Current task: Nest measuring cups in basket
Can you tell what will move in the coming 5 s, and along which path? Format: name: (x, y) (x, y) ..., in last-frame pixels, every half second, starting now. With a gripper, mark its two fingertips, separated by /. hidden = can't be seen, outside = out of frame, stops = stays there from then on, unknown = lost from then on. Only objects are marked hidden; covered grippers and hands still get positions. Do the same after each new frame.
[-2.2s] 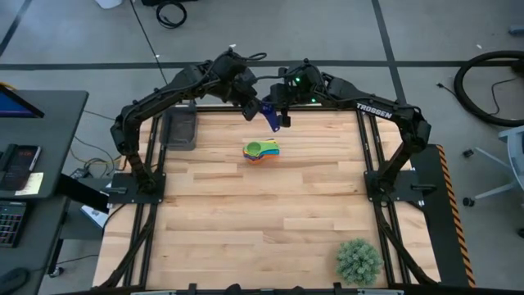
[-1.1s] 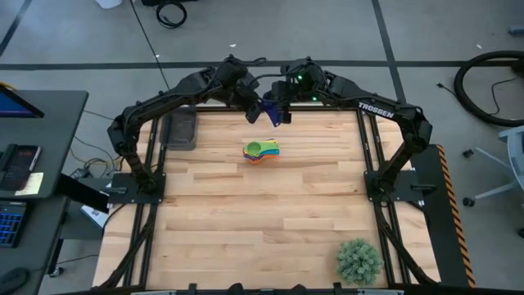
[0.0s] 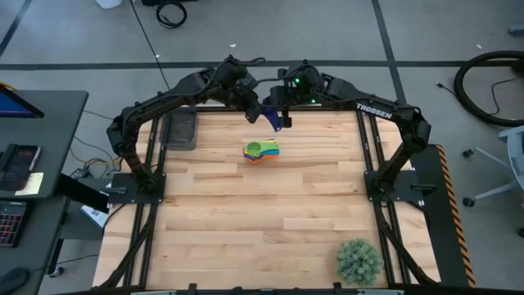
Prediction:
dark blue measuring cup: (270, 114) (272, 115) (269, 121) (265, 128) (262, 135) (259, 142) (256, 148) (255, 152) (253, 157) (252, 159) (251, 162)
robot's left gripper: (262, 107)/(265, 111) (265, 110)/(268, 113) (265, 112)/(267, 114) (264, 119)/(264, 119) (250, 127)/(250, 127) (252, 134)/(253, 134) (247, 142)/(247, 142) (252, 148)/(253, 149) (247, 148)/(247, 148) (247, 152)/(248, 152) (242, 153)/(244, 154)
robot's right gripper: (263, 102)/(263, 101) (264, 105)/(264, 103) (266, 105)/(266, 103) (264, 109)/(264, 100) (279, 87)/(281, 78) (288, 84)/(289, 76) (291, 86)/(292, 78) stops

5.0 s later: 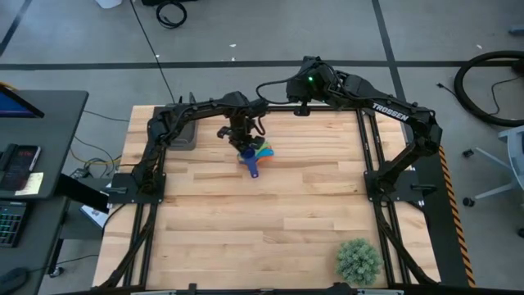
dark blue measuring cup: (251, 162) (248, 165) (246, 169) (244, 171) (243, 170) stops
robot's left gripper: (242, 153)/(244, 154) (240, 156)/(242, 157) (241, 157)/(243, 158) (237, 160)/(238, 162) (240, 153)/(241, 155) (237, 153)/(239, 155) (236, 168)/(237, 170) (228, 165)/(231, 167) (215, 193)/(216, 194) (220, 182)/(221, 182) (223, 178)/(224, 178)
robot's right gripper: (291, 86)/(293, 79) (291, 87)/(292, 80) (291, 87)/(292, 80) (291, 87)/(292, 80) (288, 90)/(289, 83) (286, 99)/(287, 92) (288, 112)/(289, 106) (284, 116)/(284, 113) (274, 118)/(274, 118) (269, 123)/(269, 123) (259, 131)/(259, 131)

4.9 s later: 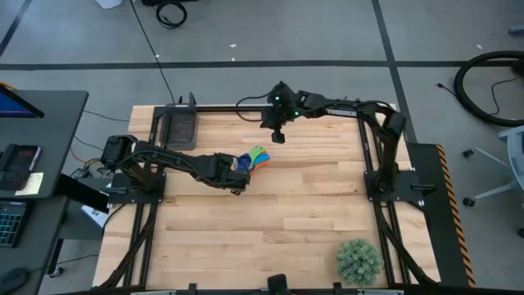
robot's left gripper: (223, 178)/(223, 178) (226, 180)/(226, 180) (230, 183)/(230, 183) (233, 182)/(233, 182) (235, 180)/(235, 180) (242, 175)/(242, 175) (243, 174)/(243, 174) (242, 174)/(243, 174) (249, 171)/(249, 171) (245, 175)/(245, 175) (231, 174)/(232, 174)
robot's right gripper: (260, 127)/(260, 127) (257, 134)/(257, 134) (253, 137)/(253, 137) (252, 146)/(252, 146) (254, 150)/(254, 150) (254, 161)/(254, 161) (255, 164)/(255, 164) (255, 168)/(255, 168) stops

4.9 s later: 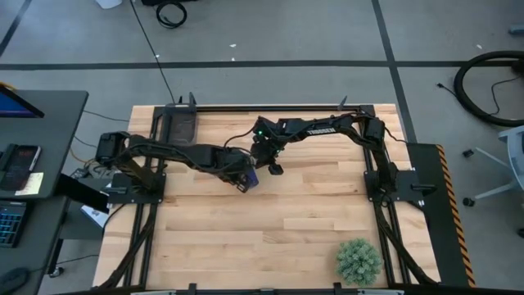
robot's left gripper: (239, 177)/(239, 177) (226, 172)/(226, 173) (228, 174)/(229, 174) (233, 176)/(233, 176) (228, 176)/(228, 176) (239, 180)/(239, 180) (245, 179)/(245, 179) (249, 176)/(249, 176) (245, 177)/(246, 177) (242, 179)/(242, 180) (240, 181)/(240, 181)

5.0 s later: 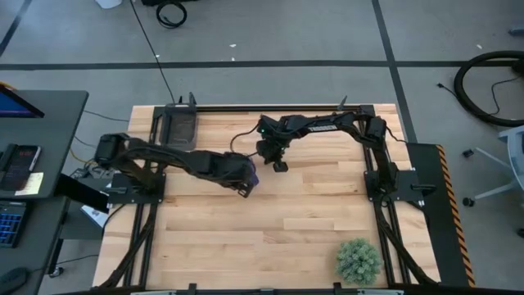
robot's left gripper: (240, 181)/(240, 181) (214, 177)/(214, 177) (202, 177)/(202, 177) (202, 178)/(203, 178) (203, 178)/(203, 178) (206, 178)/(206, 178) (206, 178)/(206, 178) (211, 179)/(211, 179) (212, 176)/(212, 176) (213, 172)/(213, 172) (214, 164)/(214, 164)
robot's right gripper: (265, 164)/(265, 164) (280, 152)/(280, 152) (286, 145)/(286, 144) (285, 146)/(285, 144) (292, 148)/(292, 148) (294, 152)/(294, 150) (293, 151)/(293, 150) (279, 143)/(279, 142) (255, 123)/(255, 121) (245, 103)/(245, 102) (244, 102)/(244, 101)

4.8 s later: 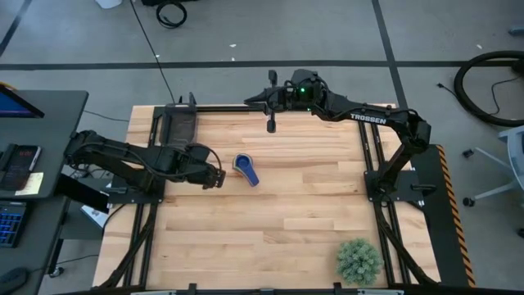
robot's left gripper: (212, 168)/(212, 168) (218, 164)/(219, 164) (212, 162)/(225, 166) (217, 165)/(234, 167) (221, 168)/(236, 164) (224, 169)/(237, 163) (226, 164)/(239, 159) (232, 164)/(245, 160) stops

